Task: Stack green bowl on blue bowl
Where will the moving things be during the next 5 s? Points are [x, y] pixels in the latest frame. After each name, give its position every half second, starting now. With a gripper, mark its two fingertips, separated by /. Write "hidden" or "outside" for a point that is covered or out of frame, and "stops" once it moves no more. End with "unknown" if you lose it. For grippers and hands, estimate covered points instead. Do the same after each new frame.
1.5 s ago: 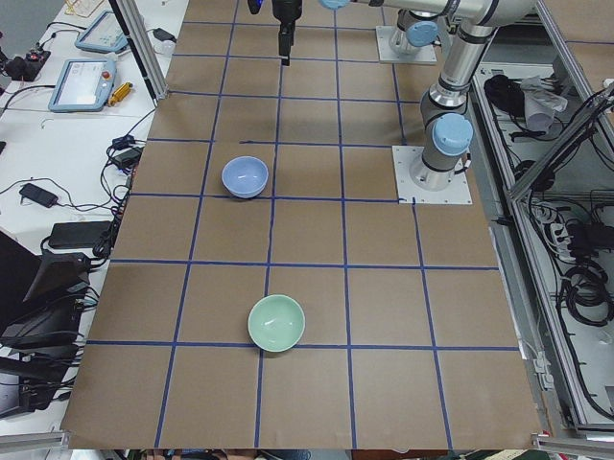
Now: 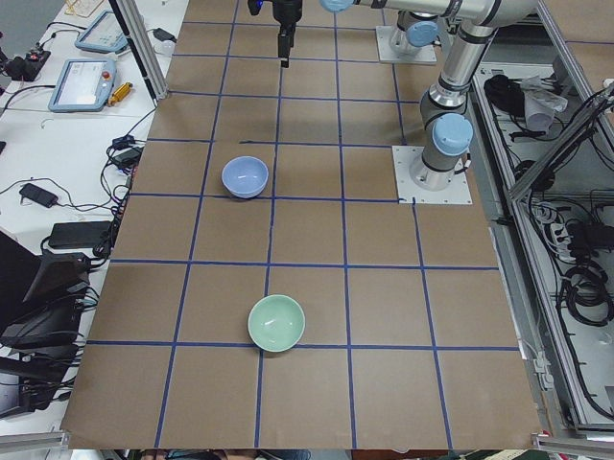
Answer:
robot's left gripper: [285, 68]/[290, 49] [284, 69]/[289, 50] [282, 75]/[288, 56] [280, 109]/[290, 88] [283, 154]/[297, 130] [294, 203]/[311, 178] [294, 258]/[316, 235] [294, 294]/[322, 277] [288, 315]/[320, 304] [290, 322]/[321, 317] [295, 327]/[326, 323]

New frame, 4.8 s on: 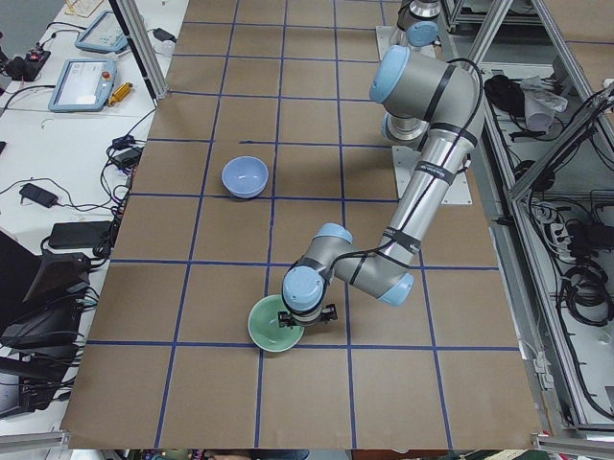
green bowl: [276, 323] [276, 323] [276, 323] [276, 323] [279, 324] [281, 326] [272, 309] [251, 274] [230, 237] [226, 194] [232, 176]
robot's left gripper: [293, 325]/[325, 321] [295, 328]/[326, 324] [296, 327]/[324, 323] [299, 330]/[317, 328] [307, 327]/[310, 327] [308, 326]/[311, 326] [308, 325]/[310, 324] [289, 303]/[291, 303] [258, 243]/[260, 243] [250, 180]/[252, 181] [260, 153]/[261, 153]

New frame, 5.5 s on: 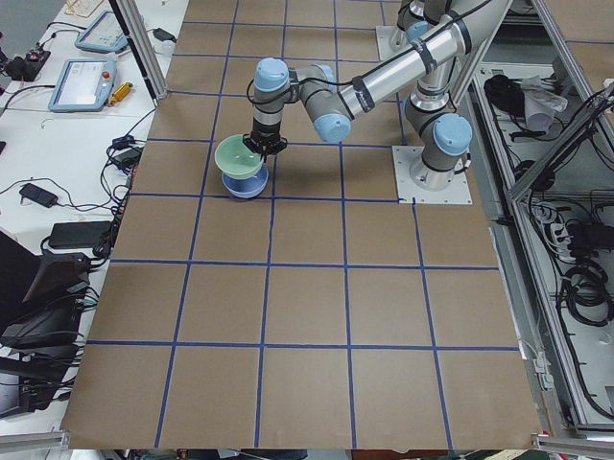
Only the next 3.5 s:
green bowl: [239, 157] [240, 161] [243, 169] stops
robot's left gripper: [263, 161]/[264, 161] [264, 165]/[265, 165] [259, 166]/[271, 167] [246, 146]/[273, 147] [247, 105]/[274, 99] [262, 81]/[284, 68] [283, 81]/[291, 62] [292, 81]/[294, 62]

